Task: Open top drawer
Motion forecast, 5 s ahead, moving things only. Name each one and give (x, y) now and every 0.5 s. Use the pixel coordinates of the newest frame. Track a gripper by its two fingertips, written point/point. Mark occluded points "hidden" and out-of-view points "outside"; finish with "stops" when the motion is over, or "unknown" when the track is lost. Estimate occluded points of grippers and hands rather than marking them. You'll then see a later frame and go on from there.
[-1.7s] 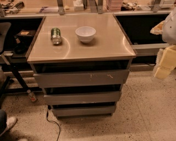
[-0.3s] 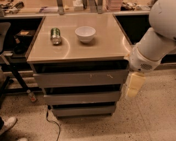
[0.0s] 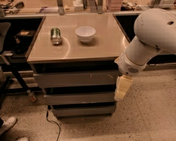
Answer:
robot gripper with yellow fingers: (118, 100)/(115, 61) (115, 100)/(113, 61) (111, 99)/(111, 62) (105, 98)/(108, 64) (100, 97)/(106, 65) (99, 97)/(104, 67) (98, 96)/(103, 67) (98, 94)/(103, 66) (97, 93)/(101, 65) (96, 96)/(100, 67) (97, 100)/(101, 71)

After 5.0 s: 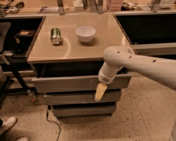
gray drawer: (81, 75) (81, 78) (81, 79) (81, 79) (81, 79) (81, 80) (81, 82) (81, 85) (81, 87) stops
robot gripper with yellow fingers: (97, 100)/(101, 71) (99, 104)/(101, 75) (100, 107)/(102, 77) (99, 107)/(101, 78) (97, 108)/(99, 79) (98, 111)/(100, 80) (101, 116)/(103, 84) (103, 122)/(107, 88) (107, 127)/(111, 93) (110, 130)/(114, 93) (111, 123)/(115, 87)

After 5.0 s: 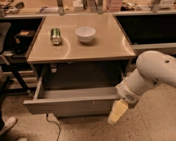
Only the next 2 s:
robot gripper with yellow fingers: (111, 123)/(115, 87) (109, 121)/(113, 88) (109, 121)/(113, 90) (110, 124)/(115, 93) (114, 129)/(119, 97)

